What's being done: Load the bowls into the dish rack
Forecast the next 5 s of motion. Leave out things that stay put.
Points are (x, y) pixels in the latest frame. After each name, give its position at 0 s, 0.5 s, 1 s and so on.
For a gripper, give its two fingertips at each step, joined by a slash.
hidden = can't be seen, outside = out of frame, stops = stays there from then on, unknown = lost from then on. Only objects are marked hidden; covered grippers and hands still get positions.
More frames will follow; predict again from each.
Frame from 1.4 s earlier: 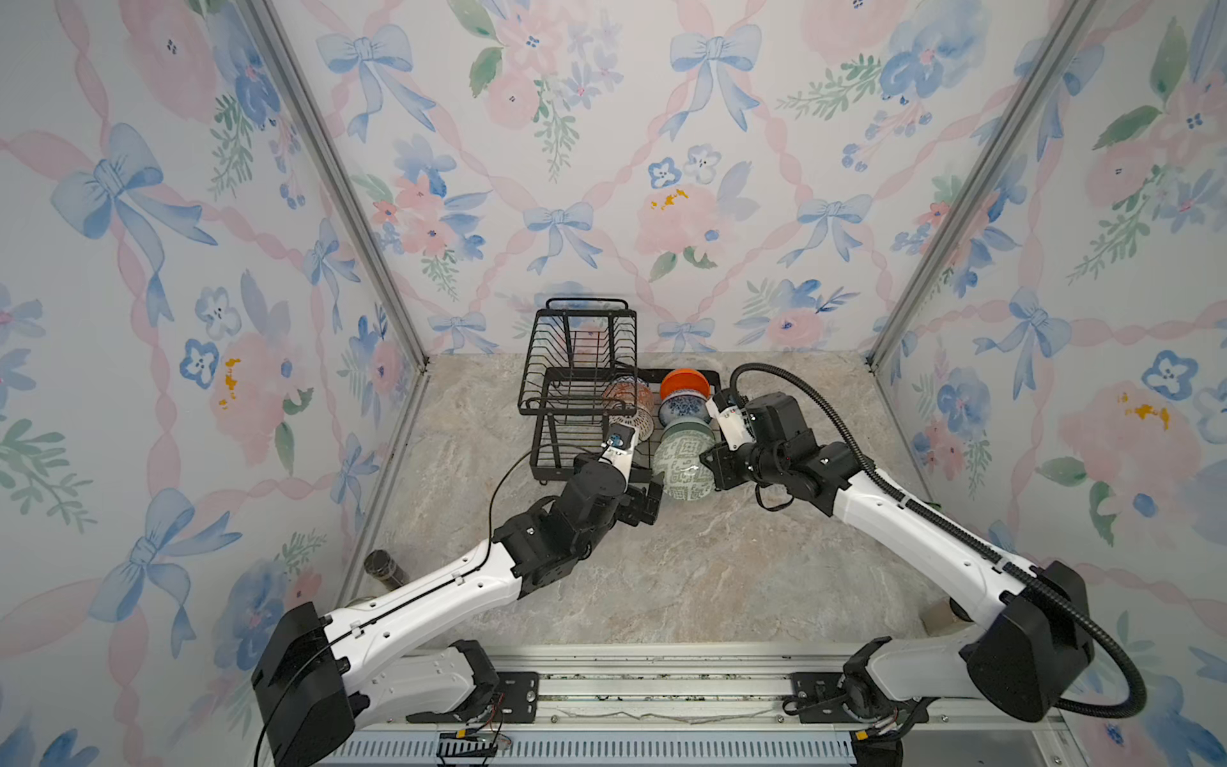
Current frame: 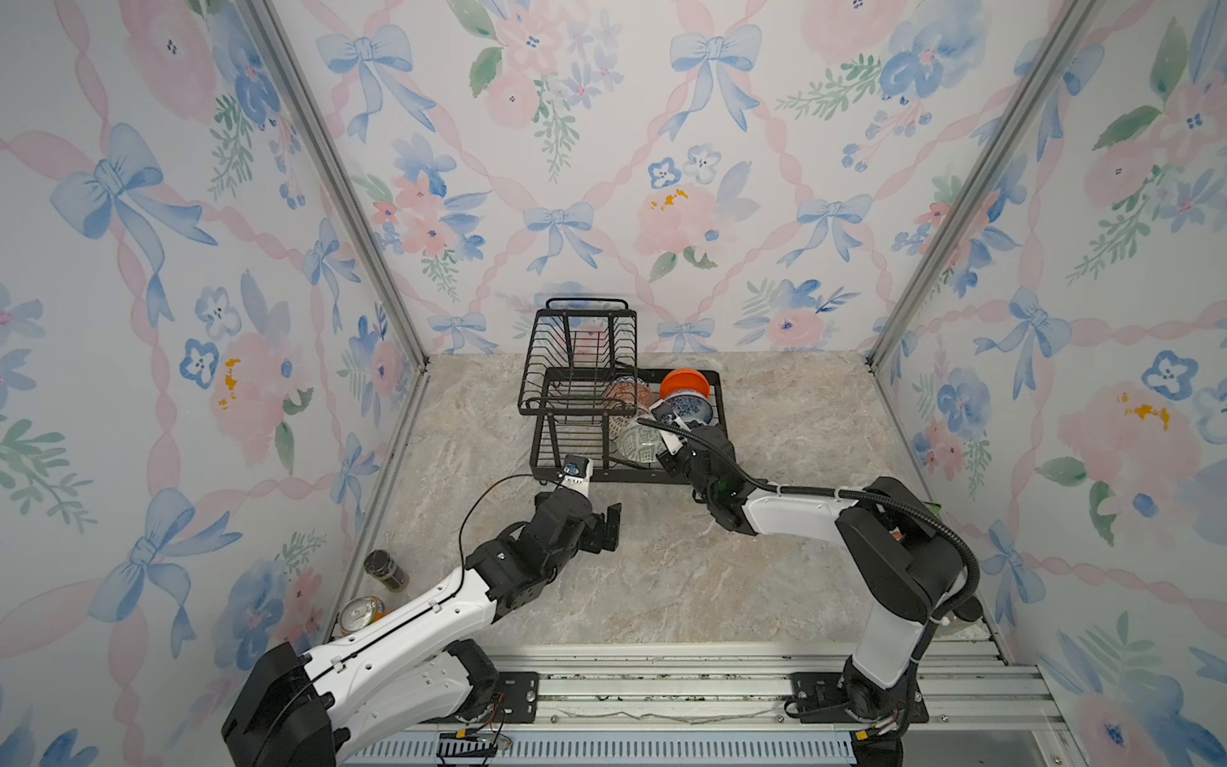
right gripper: (654, 449)/(661, 458) (644, 449)/(652, 458) (637, 448)/(645, 457) stops

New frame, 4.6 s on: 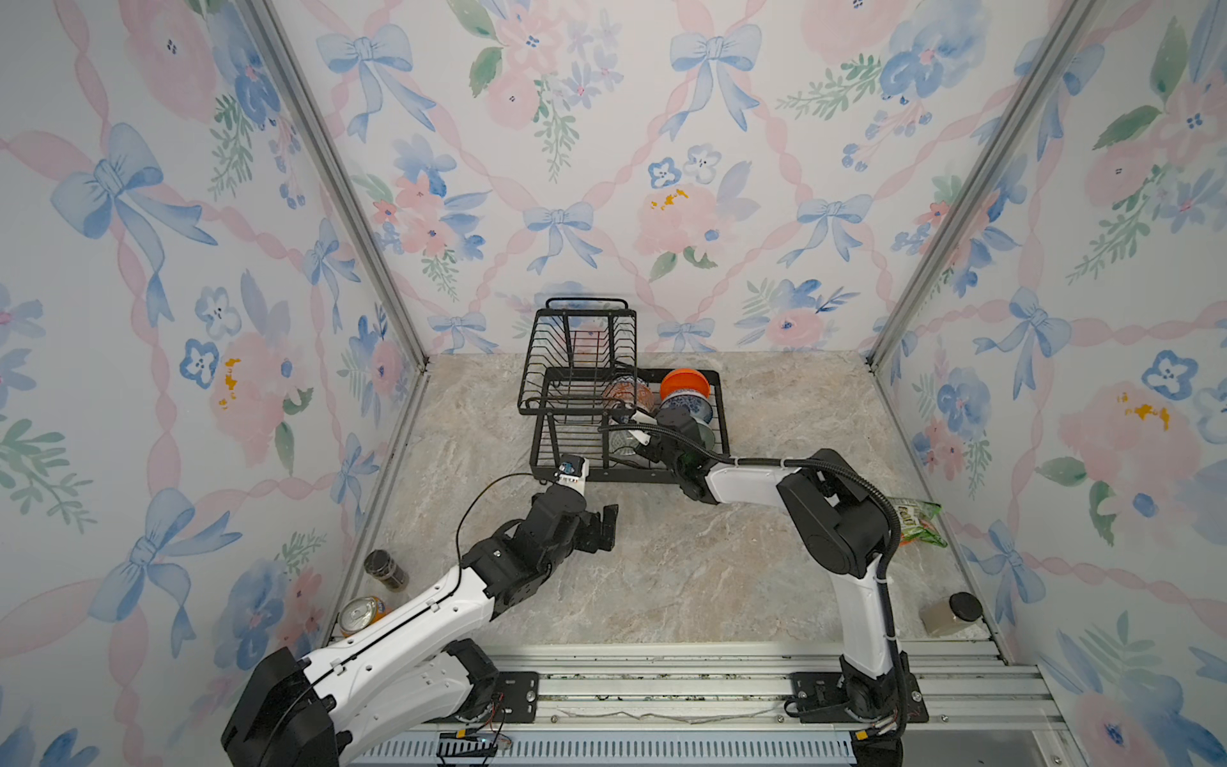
left gripper: (613, 504)/(610, 543) (613, 504)/(610, 543) (611, 506)/(607, 544) (608, 506)/(604, 545) (606, 506)/(602, 543) (602, 507)/(598, 545) (593, 503)/(589, 542) (568, 481)/(567, 519) (544, 477)/(546, 510) (521, 481)/(527, 512) (521, 475)/(526, 507)
right gripper: (633, 445)/(638, 456) (631, 443)/(638, 456) (628, 440)/(637, 456) (631, 441)/(638, 462) (638, 441)/(644, 464) (645, 444)/(652, 469) (691, 425)/(702, 456) (767, 412)/(775, 445) (800, 461)/(799, 494) (792, 480)/(791, 509) (794, 471)/(790, 500)

